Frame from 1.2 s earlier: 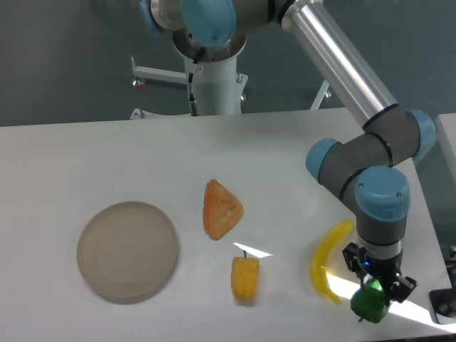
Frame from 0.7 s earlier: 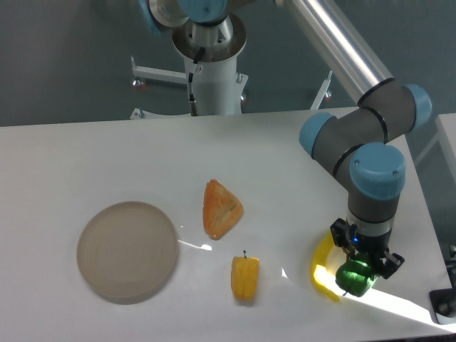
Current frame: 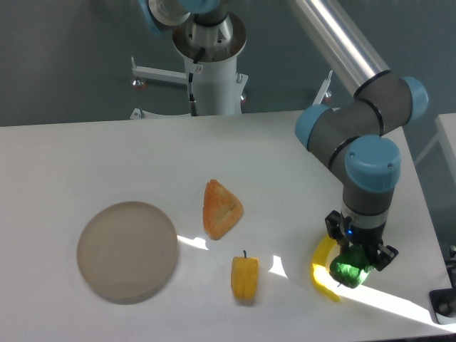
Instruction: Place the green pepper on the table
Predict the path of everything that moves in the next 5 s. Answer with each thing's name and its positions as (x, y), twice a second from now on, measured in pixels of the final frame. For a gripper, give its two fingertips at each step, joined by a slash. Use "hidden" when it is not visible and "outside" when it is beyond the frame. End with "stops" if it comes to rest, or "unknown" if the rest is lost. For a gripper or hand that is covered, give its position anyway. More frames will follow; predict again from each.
green pepper: (350, 268) (331, 244) (313, 214) (306, 195) (304, 189) (301, 187) (301, 187) (301, 187) (301, 188) (302, 189) (305, 190)
gripper: (366, 268)/(353, 259) (345, 240)/(333, 232) (318, 212)/(306, 204) (317, 190)/(307, 181) (313, 187)/(306, 178) (312, 188)/(304, 179) (313, 188)/(305, 179) (313, 188)/(304, 178) (312, 188)/(303, 179) (320, 192)/(302, 173) (333, 193)/(307, 169)

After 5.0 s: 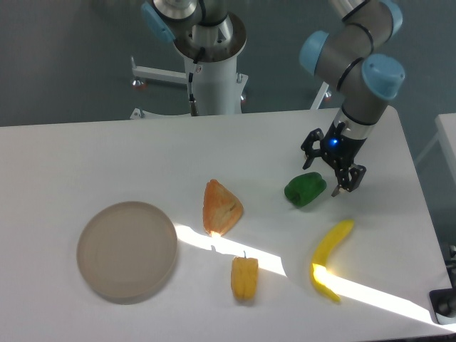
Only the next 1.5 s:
gripper: (333, 193)/(307, 169) (359, 193)/(328, 169) (371, 214)/(338, 189) (365, 250)/(331, 224)

